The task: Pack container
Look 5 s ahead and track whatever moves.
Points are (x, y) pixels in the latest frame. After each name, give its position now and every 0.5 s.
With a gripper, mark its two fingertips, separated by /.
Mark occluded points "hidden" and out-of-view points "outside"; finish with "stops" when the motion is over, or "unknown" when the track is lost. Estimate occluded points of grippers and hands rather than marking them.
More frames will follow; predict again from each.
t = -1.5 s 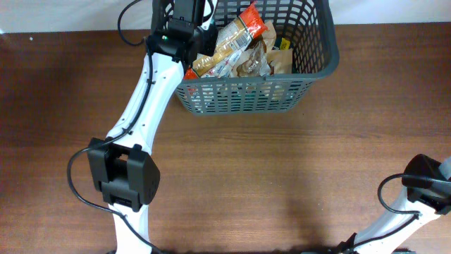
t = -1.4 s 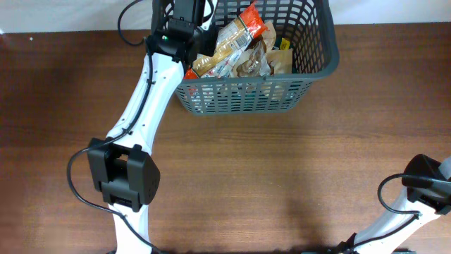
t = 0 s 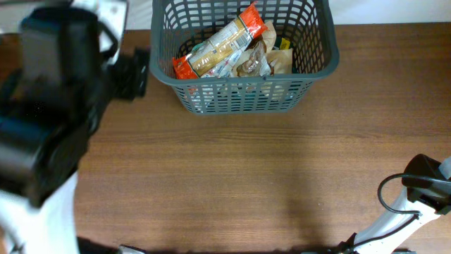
robot's left gripper: (85, 49)/(137, 59) (18, 145)/(83, 146) (68, 191)/(121, 187) (111, 165)/(152, 159) (114, 167)/(155, 161) (113, 173)/(153, 168) (95, 195)/(138, 185) (87, 199)/(131, 186) (72, 159)/(120, 148) (74, 157)/(122, 149) (86, 154)/(130, 147)

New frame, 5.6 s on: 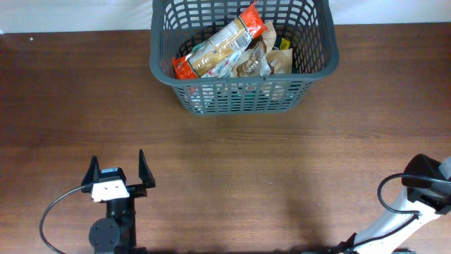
robot's right gripper: outside outside outside outside outside outside (450, 119)/outside (368, 108)/(417, 110) (327, 139)/(367, 132) (319, 149)/(357, 141) (321, 151)/(360, 142)

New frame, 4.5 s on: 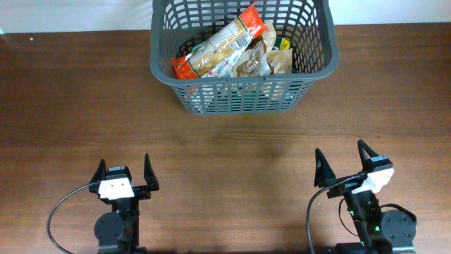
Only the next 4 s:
robot's right gripper: (319, 149)/(357, 141) (321, 151)/(360, 142) (322, 148)/(361, 139) (319, 148)/(357, 141) (312, 155)/(347, 149) stops

